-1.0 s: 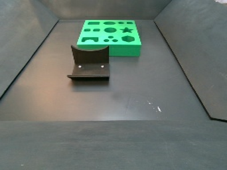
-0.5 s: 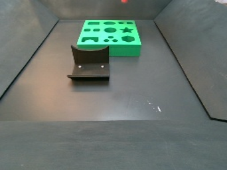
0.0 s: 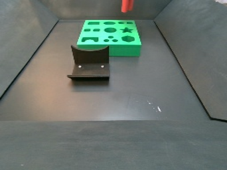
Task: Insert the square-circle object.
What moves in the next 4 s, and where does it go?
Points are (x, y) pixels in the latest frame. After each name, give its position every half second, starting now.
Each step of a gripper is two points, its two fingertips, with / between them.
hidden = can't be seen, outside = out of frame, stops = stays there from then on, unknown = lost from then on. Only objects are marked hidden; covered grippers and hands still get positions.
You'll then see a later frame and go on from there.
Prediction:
red square-circle peg: (127, 4) (129, 5) (129, 6) (127, 9) (126, 11) (126, 11) (126, 13) (124, 16) (124, 19)
robot gripper: outside outside outside (127, 4)/(127, 3) (125, 7)/(125, 6) (126, 8)/(125, 6) (125, 10)/(125, 8) (124, 14)/(123, 12) (124, 17)/(123, 15)

